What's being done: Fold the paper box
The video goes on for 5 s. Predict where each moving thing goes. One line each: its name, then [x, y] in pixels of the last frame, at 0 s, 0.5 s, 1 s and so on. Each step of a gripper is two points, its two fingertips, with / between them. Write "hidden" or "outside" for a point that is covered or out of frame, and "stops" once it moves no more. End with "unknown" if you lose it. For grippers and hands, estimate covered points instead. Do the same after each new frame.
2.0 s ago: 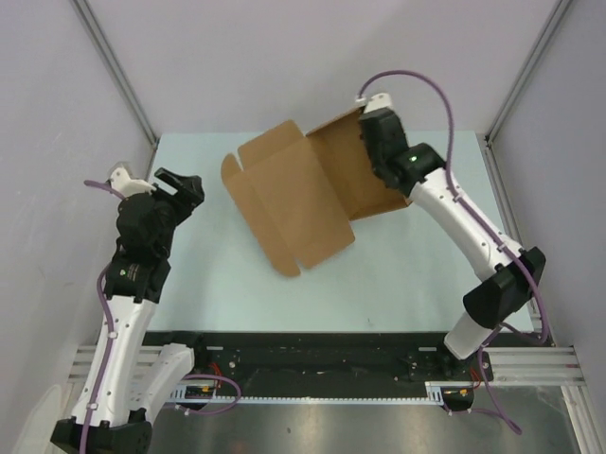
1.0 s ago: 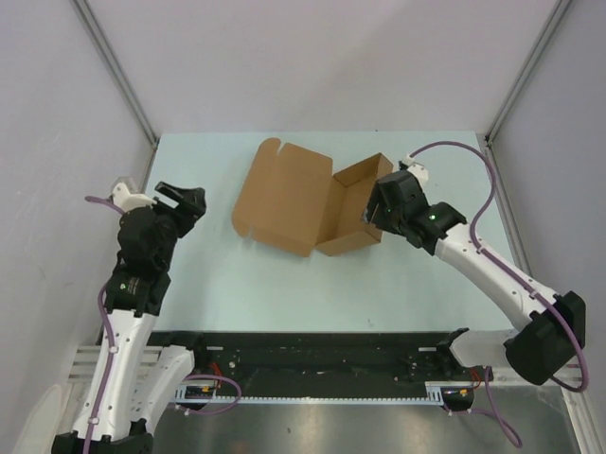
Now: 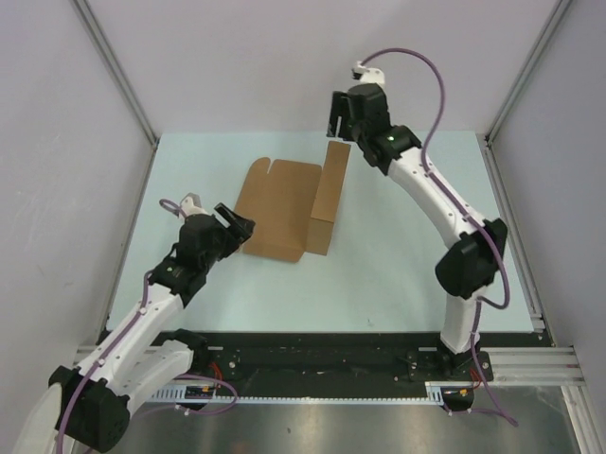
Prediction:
brown cardboard box: [294, 203] [297, 205] [303, 202] [311, 204] [321, 216] [320, 215] [317, 213] [314, 212] [310, 211] [322, 211] [323, 211]
robot's left gripper: [234, 237]/[252, 222] [236, 251]/[253, 237] [243, 250]/[261, 237] [250, 256]/[268, 243] [254, 264]/[274, 253] [267, 270]/[289, 260] [272, 262]/[295, 254] [273, 256]/[293, 252] [267, 239]/[287, 238] [275, 224]/[296, 227] [267, 242]/[288, 241]
robot's right gripper: [333, 123]/[357, 124] [323, 151]/[344, 147] [366, 194]/[387, 191] [361, 246]/[382, 243] [349, 256]/[374, 253] [374, 223]/[399, 220] [367, 227]/[387, 223] [374, 229]/[381, 228] [353, 245]/[363, 245] [361, 253]/[379, 253] [366, 247]/[375, 247]

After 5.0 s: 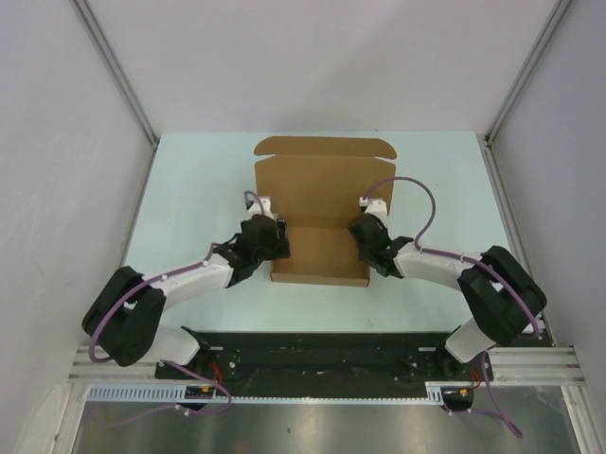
robot's left gripper: [266, 243]/[288, 242] [269, 247]/[287, 244] [278, 252]/[280, 252] [279, 251]/[279, 251] [272, 249]/[287, 246] [261, 235]/[283, 232] [232, 212]/[255, 207] [235, 220]/[258, 216] [233, 221]/[256, 217] [224, 219]/[247, 213] [215, 205]/[237, 197]
robot's right gripper: [367, 247]/[374, 247] [369, 244]/[369, 244] [369, 243]/[369, 243] [370, 245]/[370, 245] [366, 239]/[385, 238] [374, 217]/[402, 217] [391, 177]/[416, 177] [379, 181]/[399, 179] [377, 181]/[391, 179] [375, 177]/[376, 177] [372, 177]/[372, 177]

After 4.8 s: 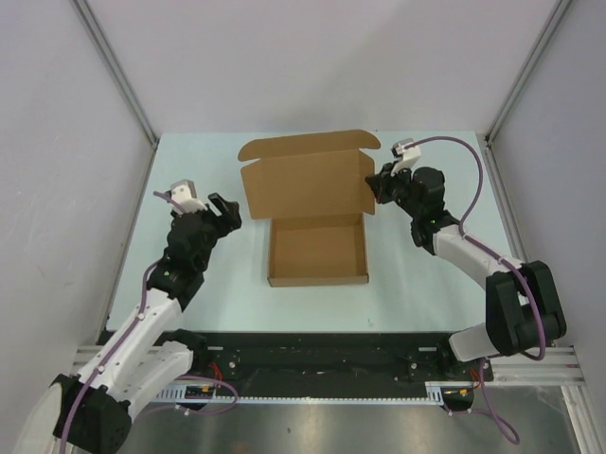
brown cardboard box: [312, 209] [312, 211] [312, 212] [311, 212] [310, 212] [308, 213] [308, 214] [313, 218] [313, 223] stops
robot's left gripper: [212, 211]/[235, 203] [224, 196]/[242, 190] [241, 181]/[253, 180] [248, 174]/[253, 175] [248, 173]/[255, 174] [259, 176]/[262, 177] [252, 171]/[257, 172] [259, 179]/[259, 179] [257, 190]/[257, 190] stops
robot's right gripper: [369, 176]/[369, 176] [373, 182]/[373, 182] [367, 185]/[367, 185] [367, 185]/[367, 185] [366, 185]/[366, 185] [364, 186]/[364, 186] [364, 187]/[364, 187] [366, 188]/[366, 188] [365, 202]/[365, 202] [370, 200]/[379, 199] [366, 194]/[377, 192]

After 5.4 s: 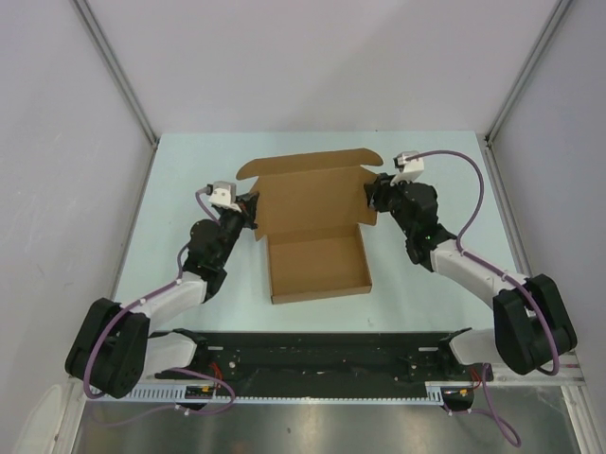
brown cardboard box: [314, 225] [314, 225] [315, 230] [317, 237] [322, 246] [322, 253] [321, 255] [314, 252] [307, 251] [308, 256] [312, 267]
robot's left gripper: [257, 191]/[257, 191] [258, 191]/[258, 191] [258, 191]/[258, 191] [265, 201]/[265, 201] [269, 212]/[269, 212] [275, 224]/[275, 224] [273, 224]/[273, 224] [265, 212]/[265, 212] [263, 210]/[263, 210] [260, 235]/[260, 235] [265, 239]/[265, 239]
robot's right gripper: [367, 183]/[379, 182] [367, 176]/[380, 174] [363, 179]/[363, 179] [369, 197]/[369, 197] [373, 207]/[373, 207] [373, 224]/[373, 224] [375, 228]/[375, 228] [368, 231]/[368, 231] [365, 232]/[365, 232] [359, 237]/[359, 237] [354, 245]/[377, 240]

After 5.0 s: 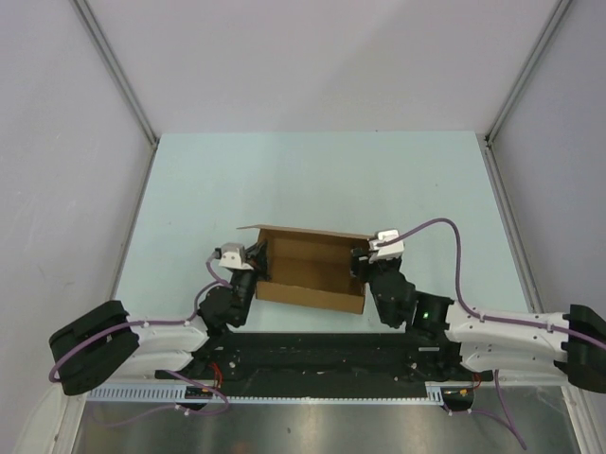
brown cardboard box: [312, 267] [314, 268] [314, 271] [313, 273] [312, 276] [312, 279] [314, 280] [315, 280] [315, 279] [319, 268] [325, 250]
robot's left gripper: [265, 239]/[265, 239] [268, 241]/[268, 241] [269, 243]/[270, 243] [257, 248]/[264, 248] [242, 263]/[259, 262] [213, 256]/[234, 251] [251, 241]/[276, 239] [265, 244]/[289, 243] [270, 254]/[292, 251] [271, 256]/[290, 253] [272, 248]/[293, 244]
robot's right gripper: [353, 245]/[376, 241] [354, 247]/[382, 237] [344, 198]/[371, 190] [322, 244]/[339, 233] [322, 263]/[338, 252] [323, 273]/[337, 263] [323, 276]/[338, 267] [352, 251]/[376, 250] [343, 292]/[372, 295] [346, 292]/[364, 296] [354, 251]/[372, 258]

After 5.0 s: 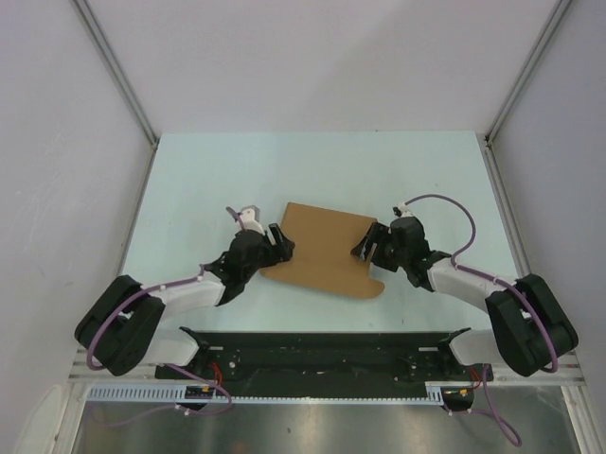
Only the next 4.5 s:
brown cardboard box: [325, 251] [325, 243] [329, 234] [330, 230] [334, 233] stops
robot's left gripper: [271, 247]/[292, 242] [279, 227]/[297, 224] [275, 221]/[293, 217] [289, 219]/[292, 218] [290, 220]/[291, 220] [278, 223]/[290, 221] [237, 233]/[249, 227] [230, 249]/[241, 243] stops
robot's right gripper: [354, 251]/[372, 257] [353, 240]/[372, 246] [359, 232]/[381, 238] [363, 222]/[376, 226] [366, 224]/[379, 227] [369, 210]/[396, 211] [336, 275]/[354, 258] [334, 305]/[341, 293] [339, 284]/[356, 277] [358, 275]/[360, 274]

